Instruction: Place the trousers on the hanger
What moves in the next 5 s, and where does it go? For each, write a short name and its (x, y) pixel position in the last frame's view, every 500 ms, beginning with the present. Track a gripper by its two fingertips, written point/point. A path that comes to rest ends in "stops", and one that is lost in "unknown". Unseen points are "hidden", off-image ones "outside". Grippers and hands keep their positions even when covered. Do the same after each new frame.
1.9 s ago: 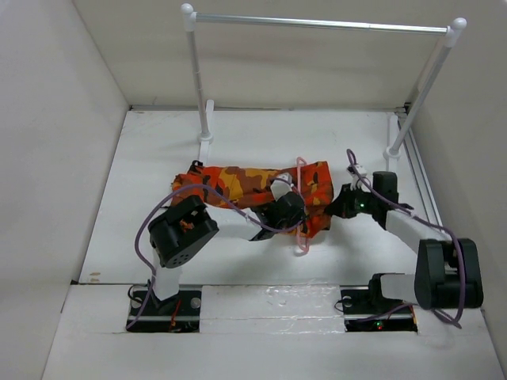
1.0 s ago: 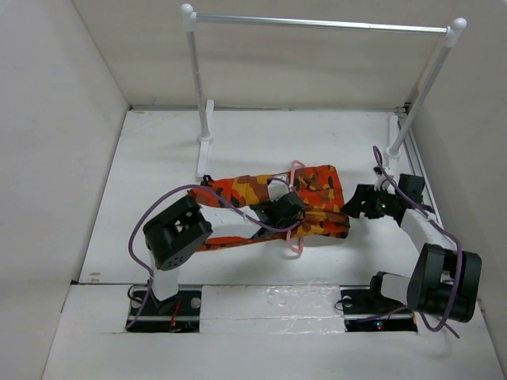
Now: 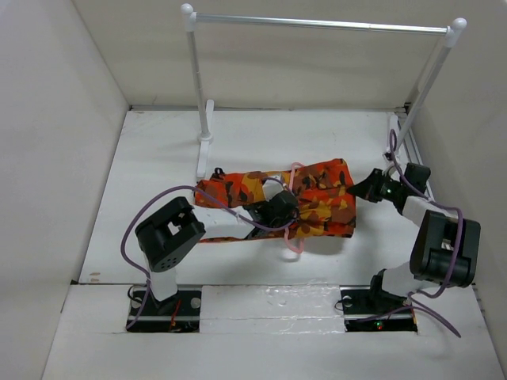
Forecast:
orange camouflage trousers: (279, 203) (277, 201) (276, 201) (277, 200) (278, 202) (282, 204) (280, 204) (284, 205) (275, 209) (271, 211) (271, 213)
pink hanger: (292, 207) (289, 206) (289, 205) (289, 204) (284, 203) (288, 203) (278, 202) (275, 203) (266, 207) stops
robot's left gripper: (289, 217)/(291, 216) (283, 218)/(286, 218) (286, 215)/(288, 214) (283, 214)/(286, 214) (281, 215)/(283, 215) (282, 212)/(285, 211) (268, 209)/(271, 208) (278, 216)/(280, 215) (264, 219)/(267, 218) (261, 220)/(264, 219) (258, 216)/(261, 216)
robot's right gripper: (349, 189)/(349, 189) (357, 180)/(370, 182) (340, 222)/(357, 222) (349, 212)/(349, 212) (356, 208)/(356, 208) (357, 174)/(357, 174) (361, 203)/(361, 203) (373, 193)/(373, 193) (362, 217)/(373, 223) (337, 180)/(355, 178) (327, 194)/(327, 194)

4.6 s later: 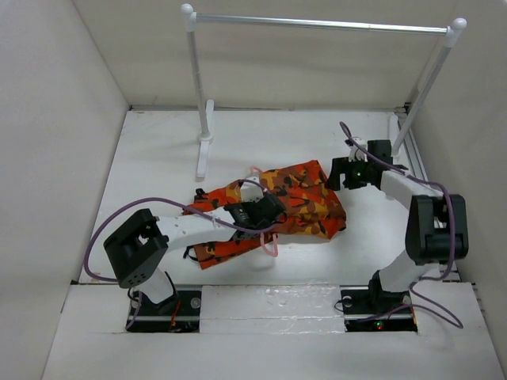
orange camouflage trousers: (270, 211) (271, 213) (294, 207) (294, 211) (294, 210) (292, 204) (287, 198) (293, 193) (296, 162) (362, 118) (359, 90)
pink hanger: (263, 211) (264, 210) (275, 212) (282, 212) (286, 208) (287, 196) (285, 187) (292, 181) (305, 157) (352, 98) (363, 70)
robot's left gripper: (260, 220)/(263, 219) (259, 217)/(262, 216) (271, 221)/(273, 220) (283, 219)/(286, 218) (288, 217)/(290, 217) (288, 201)/(290, 201) (286, 197)/(289, 197) (291, 196)/(294, 196) (296, 178)/(310, 181) (274, 162)/(302, 164) (269, 191)/(295, 193)
robot's right gripper: (326, 185)/(342, 183) (335, 198)/(335, 198) (364, 189)/(364, 189) (364, 200)/(371, 201) (325, 191)/(325, 191) (295, 187)/(304, 180) (279, 184)/(285, 181) (279, 182)/(285, 181) (291, 159)/(292, 159) (340, 94)/(341, 96) (360, 60)/(360, 61)

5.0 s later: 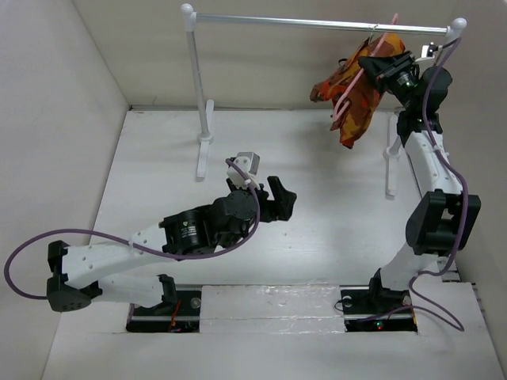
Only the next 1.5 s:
orange camouflage trousers: (358, 88) (375, 86) (349, 117) (362, 96)
pink hanger: (364, 68) (372, 58) (361, 73) (362, 67)
robot's left gripper: (269, 193)/(295, 195) (271, 193)/(296, 195) (272, 179)/(302, 181) (246, 141)/(275, 136)
robot's right gripper: (361, 57)/(361, 58) (370, 46)/(370, 48) (392, 50)/(399, 61) (376, 82)/(397, 81)

